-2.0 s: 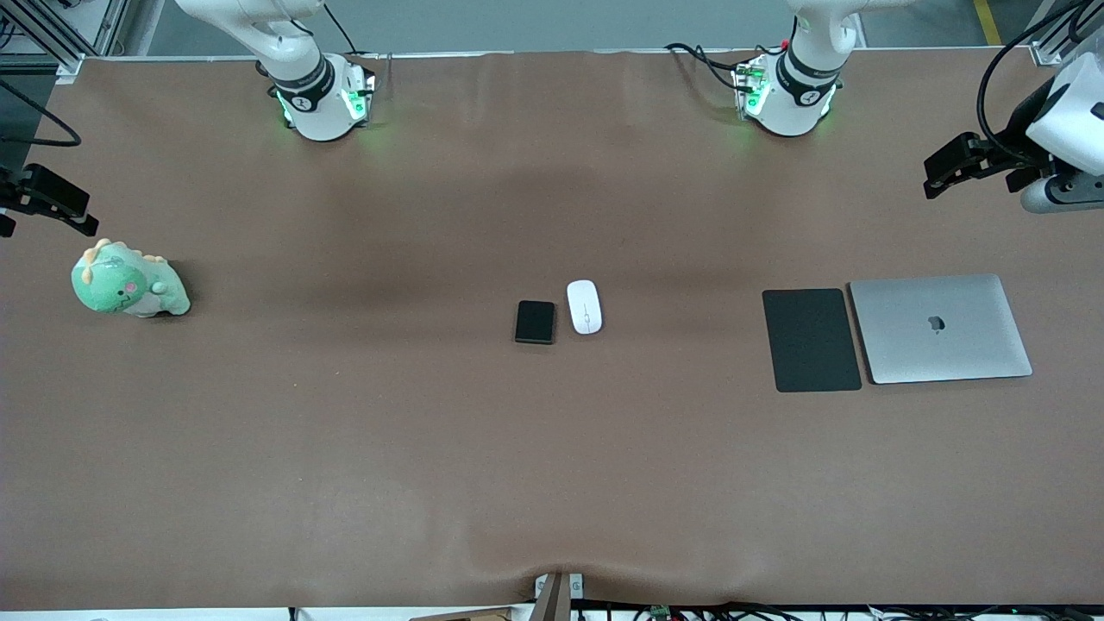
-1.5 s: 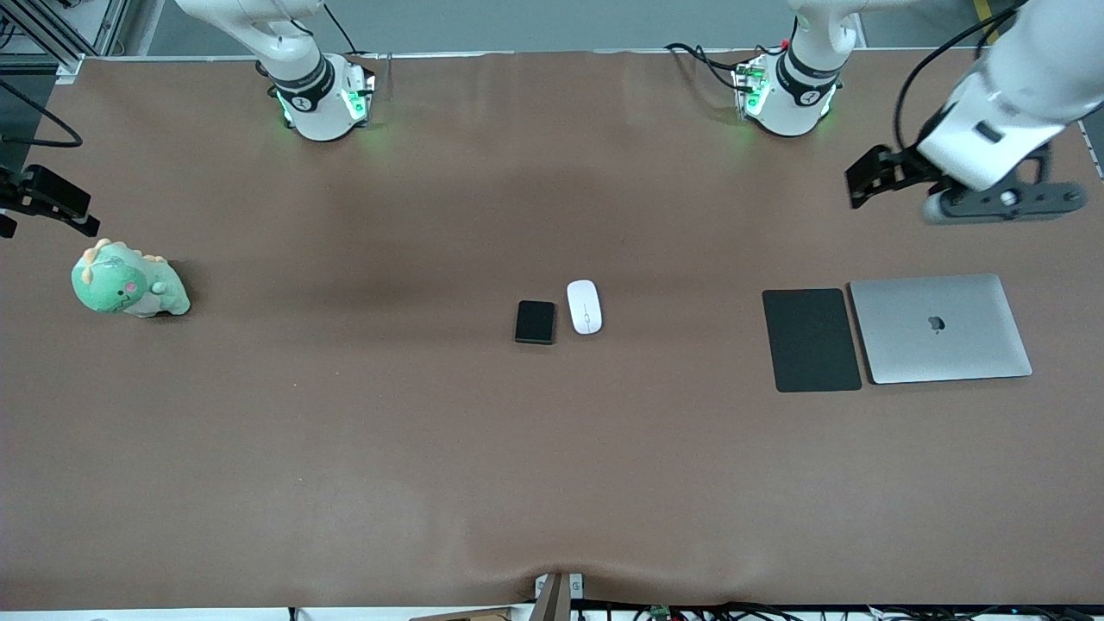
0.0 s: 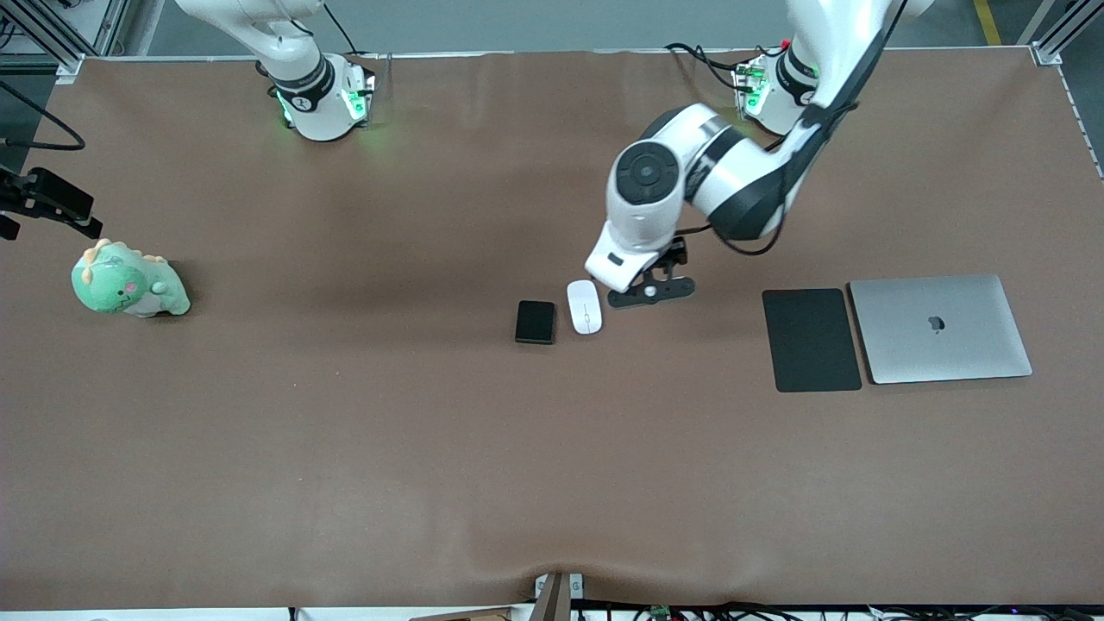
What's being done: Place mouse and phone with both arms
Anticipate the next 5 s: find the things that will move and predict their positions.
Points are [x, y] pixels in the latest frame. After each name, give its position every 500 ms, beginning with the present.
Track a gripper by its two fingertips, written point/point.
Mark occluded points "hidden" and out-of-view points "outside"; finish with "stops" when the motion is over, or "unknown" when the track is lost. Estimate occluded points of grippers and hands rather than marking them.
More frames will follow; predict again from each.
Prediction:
white computer mouse: [585, 307] [585, 307] [585, 307] [585, 307] [587, 308] [597, 311] [638, 322] [694, 329] [749, 333] [804, 337] [813, 339]
robot's left gripper: [610, 278]/[661, 269] [572, 300]/[615, 288] [559, 308]/[600, 296] [566, 312]/[605, 300] [573, 313]/[600, 305] [578, 318]/[605, 309] [615, 326]/[646, 317] [702, 338]/[734, 333] [765, 343]/[796, 336] [806, 347]/[836, 340] [799, 346]/[829, 341]
robot's right gripper: [21, 233]/[97, 232] [21, 234]/[97, 232] [27, 239]/[103, 237] [34, 244]/[109, 242] [37, 246]/[112, 244] [47, 256]/[121, 252] [50, 257]/[124, 254] [51, 258]/[125, 254] [51, 259]/[125, 256] [99, 279]/[169, 272] [252, 314]/[315, 302]

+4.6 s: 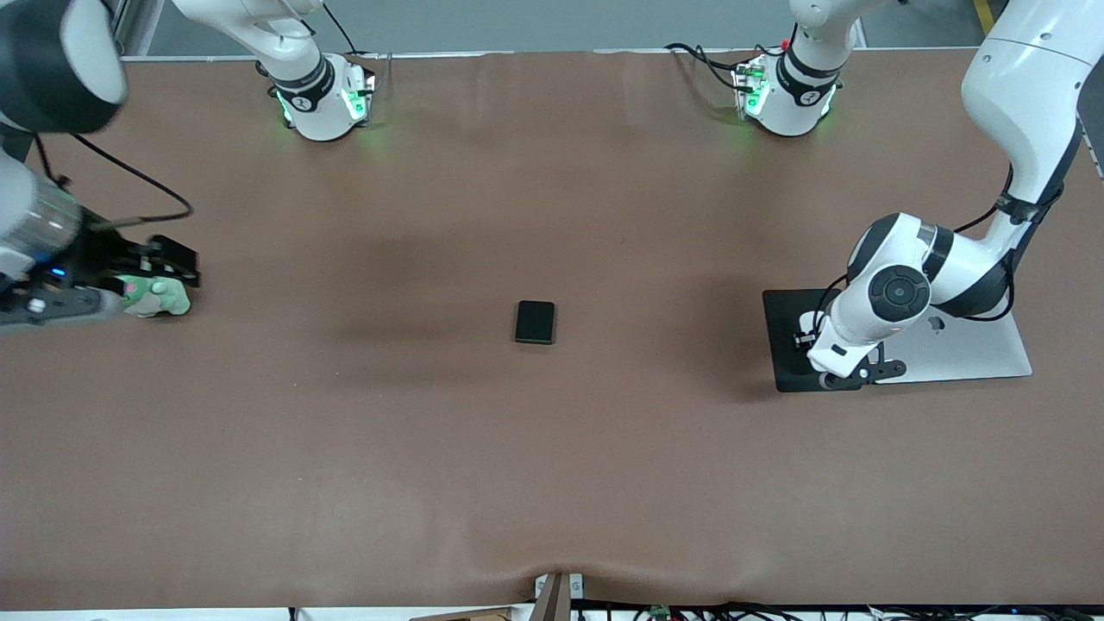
small black phone: [535, 323] [535, 323] [535, 323] [535, 323] [535, 323] [535, 323] [535, 323] [473, 341] [410, 359] [342, 376] [246, 369]
robot's left gripper: [806, 347]/[836, 341] [799, 345]/[829, 341] [801, 345]/[835, 342] [813, 369]/[863, 364] [896, 401]/[960, 393] [922, 386]/[992, 377] [933, 313]/[1004, 301] [950, 233]/[1026, 223] [958, 205]/[1037, 198] [967, 194]/[1047, 186] [955, 195]/[1034, 189]
robot's right gripper: [124, 289]/[193, 280] [279, 317]/[341, 307] [413, 313]/[468, 313] [493, 318]/[540, 322] [512, 314]/[557, 317] [513, 320]/[556, 322] [514, 326]/[558, 328] [519, 331]/[555, 333] [470, 361]/[510, 368] [313, 380]/[353, 394] [221, 375]/[258, 385]

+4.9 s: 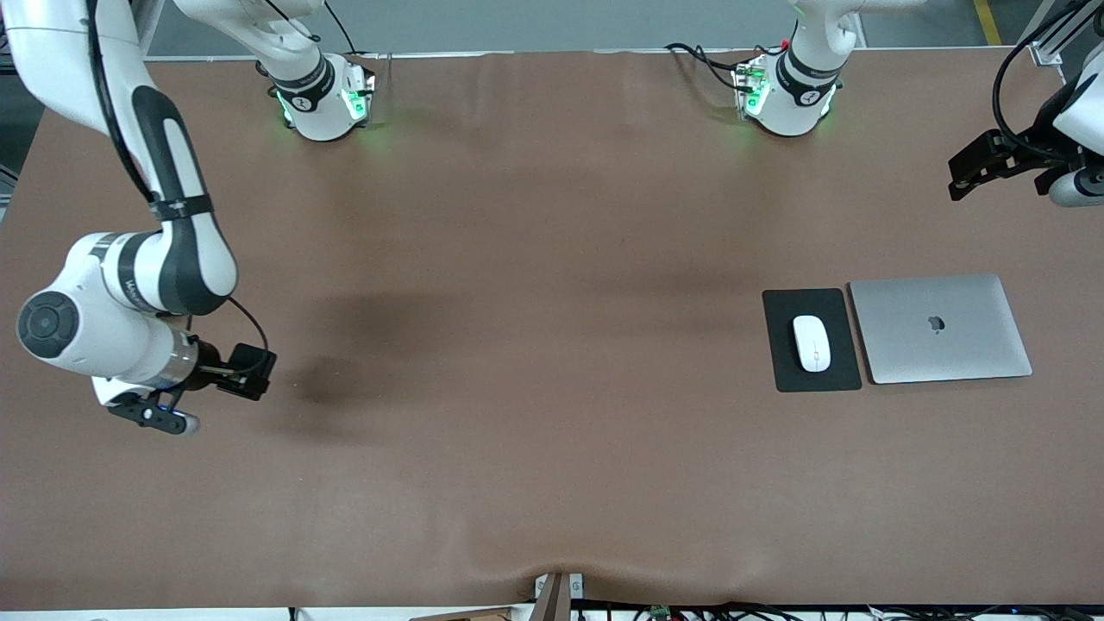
small black phone: [247, 371] [236, 354] [221, 335] [214, 330] stops
robot's right gripper: [228, 375]/[264, 386] [217, 360]/[252, 366] [203, 342]/[237, 345] [197, 337]/[230, 338] [194, 336]/[227, 338] [192, 336]/[228, 338] [170, 346]/[213, 346] [160, 361]/[209, 358] [105, 321]/[165, 315] [79, 238]/[147, 233] [65, 218]/[134, 214]

